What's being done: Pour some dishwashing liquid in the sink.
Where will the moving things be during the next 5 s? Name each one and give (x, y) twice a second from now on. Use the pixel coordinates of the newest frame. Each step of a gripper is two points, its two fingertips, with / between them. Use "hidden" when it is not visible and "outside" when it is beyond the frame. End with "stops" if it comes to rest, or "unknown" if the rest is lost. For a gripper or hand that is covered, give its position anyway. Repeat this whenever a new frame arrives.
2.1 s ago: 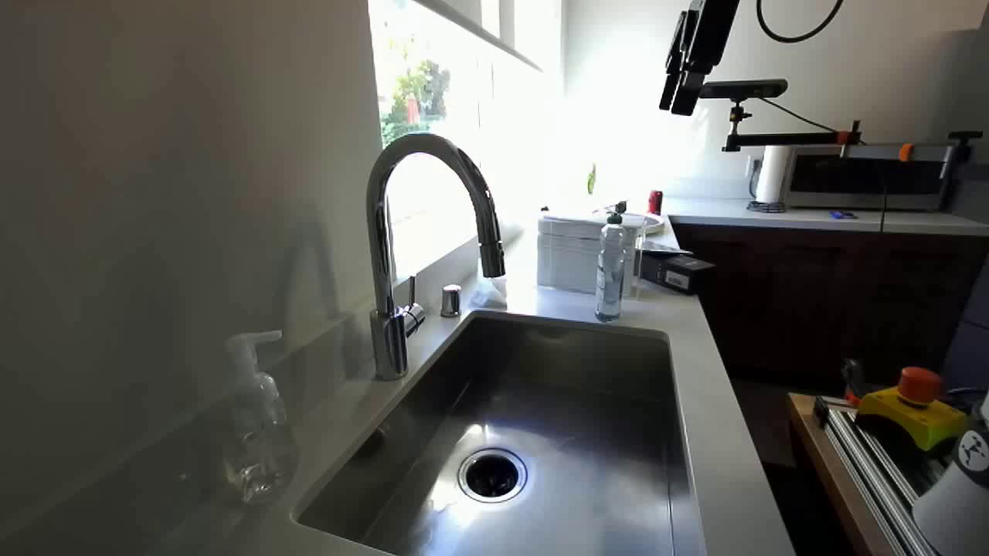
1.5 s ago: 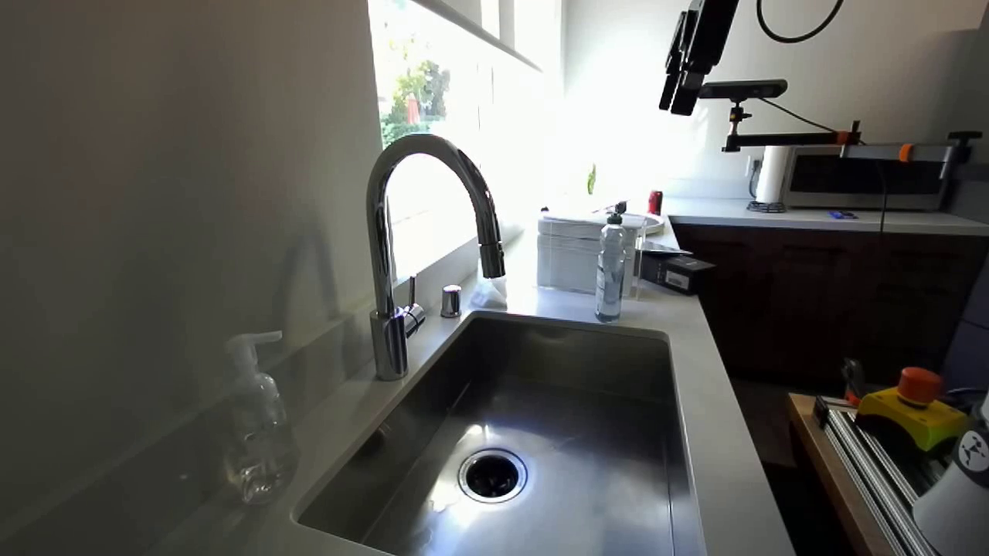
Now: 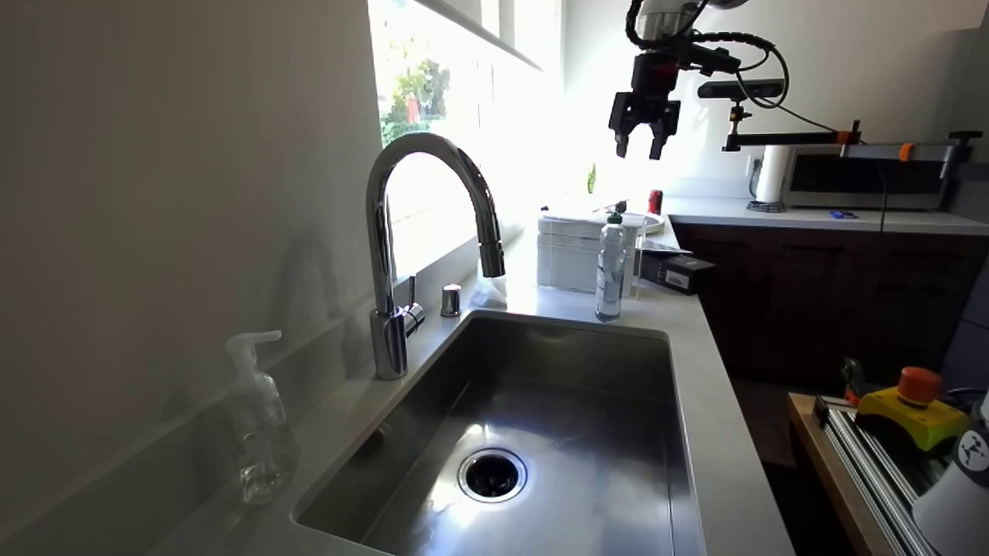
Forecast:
gripper: (654, 160)/(623, 159) (654, 161)/(622, 162) (655, 183)/(621, 184) (642, 191)/(607, 191) (641, 199)/(606, 199) (635, 210)/(600, 210) (631, 223)/(594, 223) (634, 230)/(596, 232) (631, 238)/(592, 238) (629, 244)/(590, 243) (625, 248)/(584, 246)

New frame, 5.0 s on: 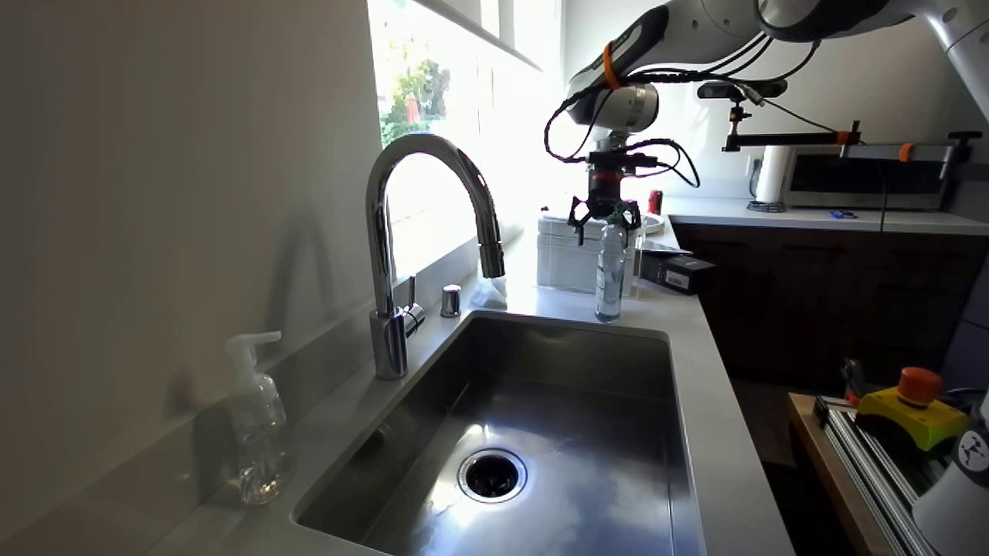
clear dishwashing liquid bottle: (610, 272) (610, 272) (610, 272) (607, 272) (604, 270) (590, 258) (577, 246) (569, 239) (558, 231) (551, 224) (550, 220)
gripper: (625, 248)/(584, 246) (626, 252)/(585, 251) (628, 257)/(590, 257) (622, 261)/(597, 261) (620, 261)/(595, 261) (602, 251)/(578, 251) (591, 233)/(567, 236) (586, 224)/(563, 227) (578, 215)/(555, 216) (570, 208)/(547, 209) (570, 208)/(548, 211)

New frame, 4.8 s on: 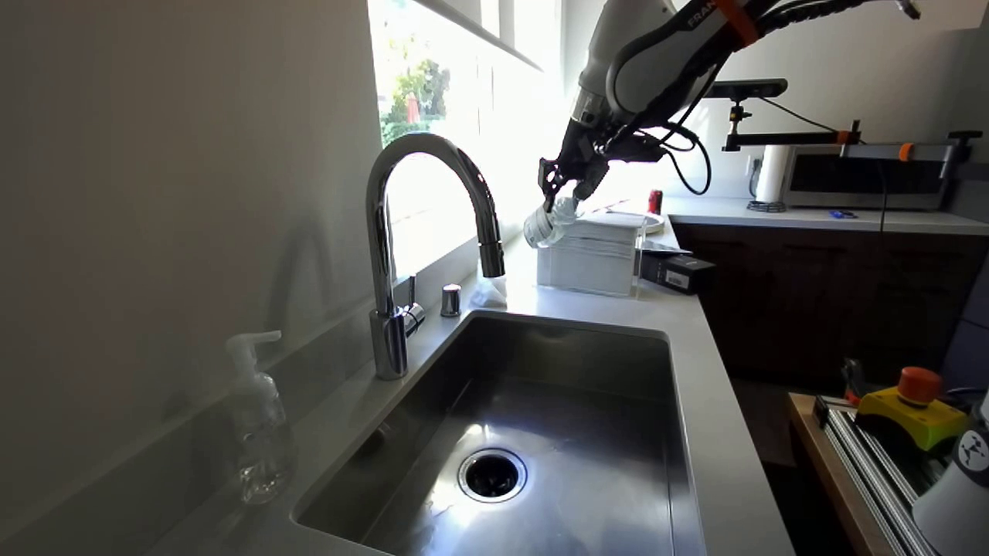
clear dishwashing liquid bottle: (550, 222) (549, 215) (546, 208) (542, 201) (538, 196) (533, 191) (529, 185) (525, 178) (523, 172) stops
gripper: (571, 209)/(548, 210) (569, 204)/(547, 208) (563, 198)/(541, 203) (558, 192)/(535, 198) (554, 189)/(531, 195) (549, 184)/(526, 190) (545, 180)/(522, 186) (539, 173)/(516, 178) (536, 167)/(512, 173) stops

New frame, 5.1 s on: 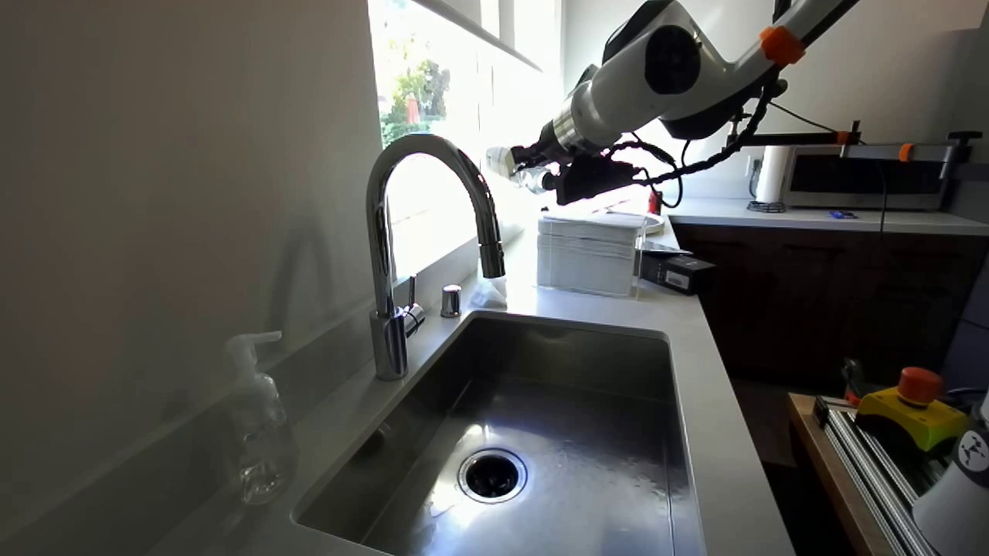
clear dishwashing liquid bottle: (521, 168) (519, 166) (518, 164) (519, 169) (521, 174) (524, 181) (528, 193) (533, 210) (534, 229) (540, 232) (547, 232)
gripper: (533, 164)/(510, 170) (531, 159)/(507, 164) (531, 159)/(507, 165) (533, 164)/(509, 169) (534, 168)/(510, 173) (535, 177)/(512, 182) (542, 187)/(518, 192) (546, 203)/(523, 206) (553, 222)/(529, 225) (551, 233)/(526, 234) (562, 223)/(536, 222)

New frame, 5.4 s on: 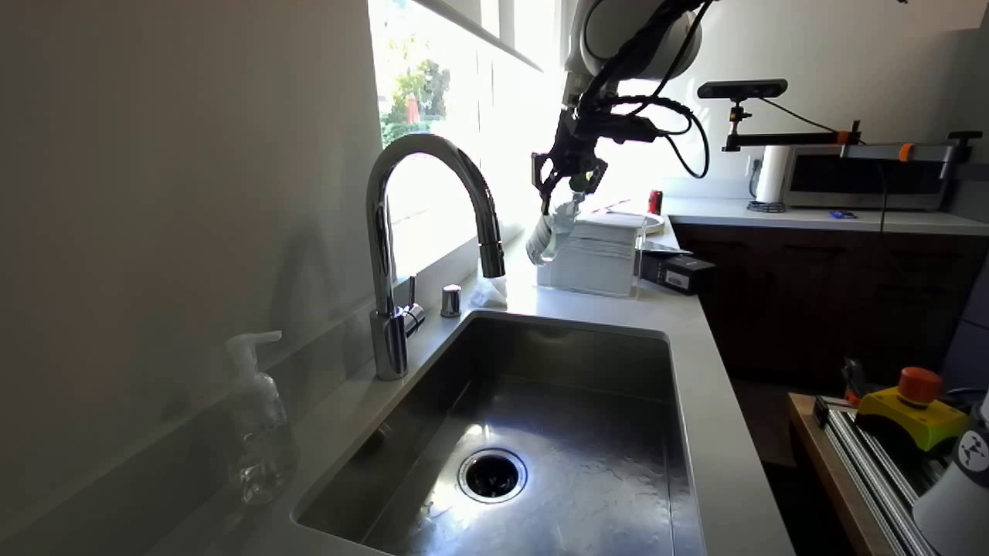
clear dishwashing liquid bottle: (552, 232) (563, 233) (570, 234) (572, 236) (579, 236) (581, 235) (583, 235) (586, 238) (591, 243) (595, 248) (595, 251)
gripper: (572, 214)/(546, 213) (582, 211)/(556, 208) (591, 214)/(565, 211) (592, 217)/(565, 213) (600, 216)/(572, 212) (602, 220)/(575, 216) (600, 224)/(574, 220) (602, 226)/(577, 221) (608, 234)/(583, 230) (611, 240)/(586, 235) (612, 242)/(587, 238)

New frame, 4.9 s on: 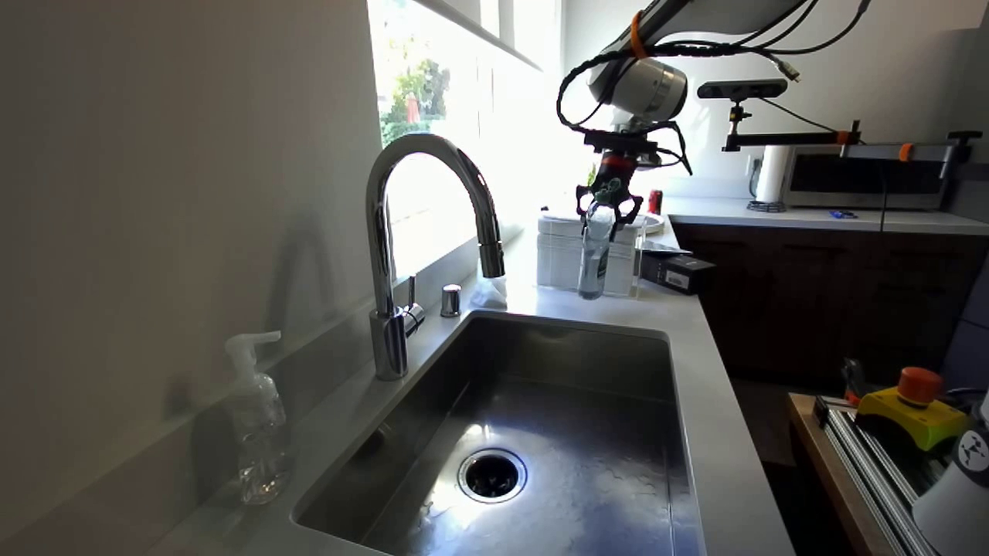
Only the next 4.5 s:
clear dishwashing liquid bottle: (596, 250) (590, 251) (583, 253) (577, 255) (576, 260) (577, 266) stops
gripper: (612, 241)/(587, 237) (608, 243)/(584, 238) (595, 244)/(574, 238) (590, 248)/(570, 241) (589, 253)/(570, 247) (590, 259)/(572, 253) (591, 261)/(573, 255) (591, 260)/(573, 254) (594, 260)/(572, 252) (599, 257)/(569, 247)

